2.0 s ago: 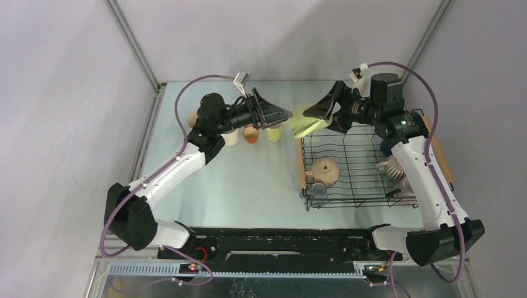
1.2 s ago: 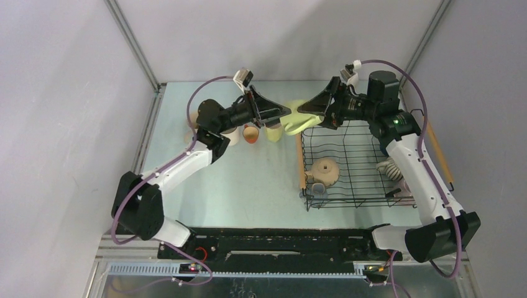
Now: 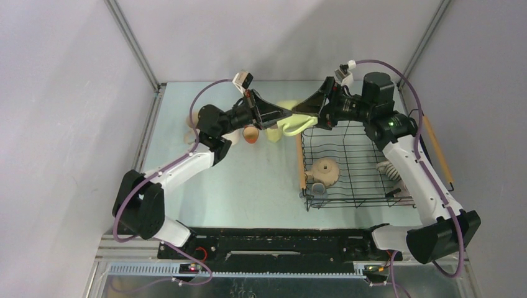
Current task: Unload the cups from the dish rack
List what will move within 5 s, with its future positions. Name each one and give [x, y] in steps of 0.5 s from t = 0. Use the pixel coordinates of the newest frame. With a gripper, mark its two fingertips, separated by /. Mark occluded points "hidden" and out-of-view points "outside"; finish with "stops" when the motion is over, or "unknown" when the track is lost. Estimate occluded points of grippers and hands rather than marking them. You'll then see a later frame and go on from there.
yellow-green mug: [296, 117] [293, 119] [280, 121] [252, 136] [213, 153] [203, 156] stops
robot's left gripper: [292, 112]/[292, 112] [291, 113]/[291, 113] [278, 116]/[278, 116] [253, 138]/[253, 138] [220, 153]/[221, 153] [212, 152]/[212, 152] [211, 154]/[211, 154] [209, 156]/[209, 156] [206, 152]/[210, 151] [204, 148]/[212, 146] [196, 136]/[218, 130]
robot's right gripper: [293, 110]/[301, 120] [297, 113]/[308, 121] [301, 115]/[314, 123] [306, 118]/[321, 125] [309, 122]/[327, 128] [310, 127]/[328, 132] [310, 131]/[329, 136] [311, 132]/[329, 137] stops

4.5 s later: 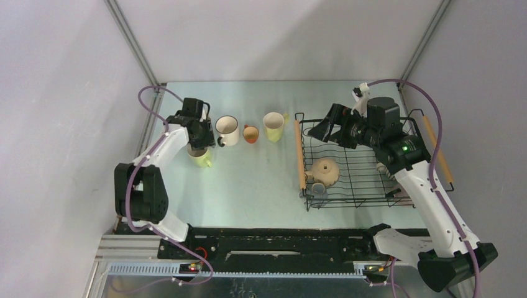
round beige mug: [324, 172] [324, 172] [324, 172] [324, 172] [324, 172] [326, 171] [332, 169] [340, 169] stops
robot's left gripper: [203, 148]/[213, 146] [196, 135]/[218, 129] [212, 133]/[234, 132] [216, 136]/[238, 137] [218, 138]/[239, 138] [218, 138]/[239, 139] [218, 138]/[239, 139] stops
robot's right gripper: [309, 133]/[328, 137] [311, 135]/[331, 140] [321, 145]/[344, 151] [320, 163]/[344, 167] [316, 168]/[340, 170] [319, 166]/[343, 168] [325, 161]/[348, 165] [334, 156]/[357, 163] [337, 155]/[360, 163] [331, 151]/[354, 155] [324, 157]/[344, 154]

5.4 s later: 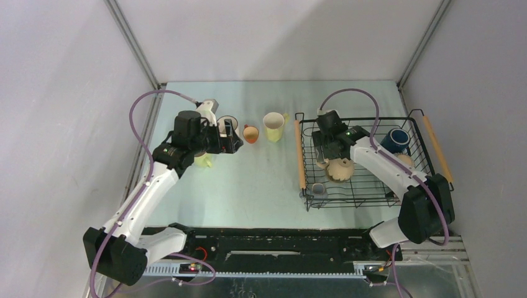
round beige mug: [338, 168] [338, 168] [339, 168] [340, 168] [340, 168] [340, 168] [337, 169] [332, 170] [335, 169] [343, 165] [341, 151]
robot's left gripper: [221, 141]/[242, 142] [221, 141]/[242, 142] [221, 141]/[242, 142] [221, 141]/[242, 142] [222, 141]/[242, 142] [222, 141]/[243, 142] [223, 142]/[243, 143] [224, 142]/[244, 144] [225, 143]/[246, 144] [231, 145]/[251, 147] [242, 144]/[259, 147]
robot's right gripper: [322, 157]/[341, 153] [320, 154]/[341, 148] [322, 160]/[342, 153] [327, 159]/[347, 152] [319, 152]/[338, 147] [318, 153]/[334, 149] [322, 158]/[332, 156] [326, 156]/[330, 155] [331, 154]/[335, 154] [340, 147]/[344, 147] [343, 126]/[347, 126]

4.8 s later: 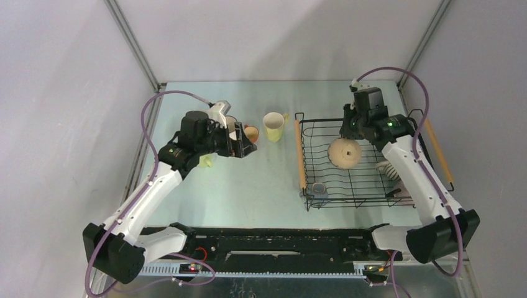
round beige mug: [345, 152] [334, 147] [316, 141] [301, 134] [296, 131] [296, 131] [296, 137] [285, 146] [262, 148] [243, 153] [234, 153]
robot's left gripper: [237, 144]/[256, 147] [253, 138]/[268, 142] [269, 129]/[278, 131] [278, 130]/[282, 129] [289, 134]/[286, 133] [294, 135]/[293, 134] [296, 138]/[296, 138] [293, 148]/[293, 148] [276, 153]/[276, 153] [248, 156]/[248, 156] [247, 159]/[247, 159]
robot's right gripper: [343, 132]/[347, 132] [335, 122]/[340, 122] [309, 120]/[312, 119] [297, 108]/[299, 108] [290, 105]/[291, 106] [290, 105]/[290, 105] [291, 108]/[293, 109] [291, 108]/[302, 112] [302, 115]/[318, 119] [313, 120]/[332, 125] [319, 129]/[339, 133]

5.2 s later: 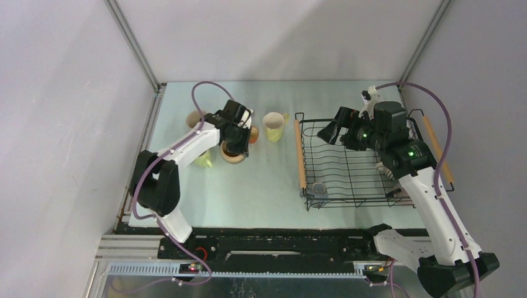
robot's left gripper: [247, 155]/[247, 155] [244, 157]/[244, 157] [244, 158]/[244, 158] [238, 155]/[249, 156] [236, 146]/[257, 149] [231, 135]/[253, 139] [229, 139]/[250, 144] [230, 142]/[251, 147] stops
robot's right gripper: [320, 133]/[340, 138] [319, 136]/[339, 140] [318, 137]/[338, 142] [317, 138]/[337, 142] [315, 140]/[335, 145] [317, 154]/[340, 158] [317, 170]/[337, 172] [311, 181]/[331, 182] [311, 188]/[330, 188] [312, 189]/[327, 189] [316, 186]/[329, 186]

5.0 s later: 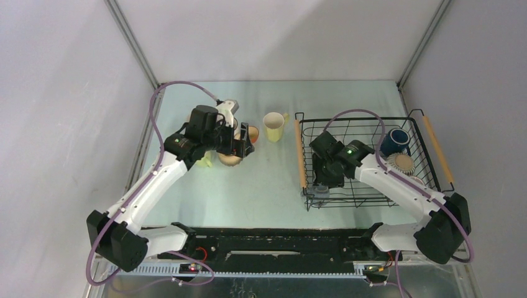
small grey-blue cup: [319, 193] [325, 189] [329, 185] [330, 185] [330, 185] [328, 184] stops
robot's right gripper: [316, 185]/[330, 186] [324, 181]/[337, 181] [327, 175]/[340, 176] [327, 175]/[340, 176] [323, 176]/[341, 176] [318, 174]/[340, 173] [318, 171]/[340, 174] [321, 172]/[340, 185] [326, 168]/[342, 188] [325, 166]/[337, 187] [320, 168]/[331, 188]

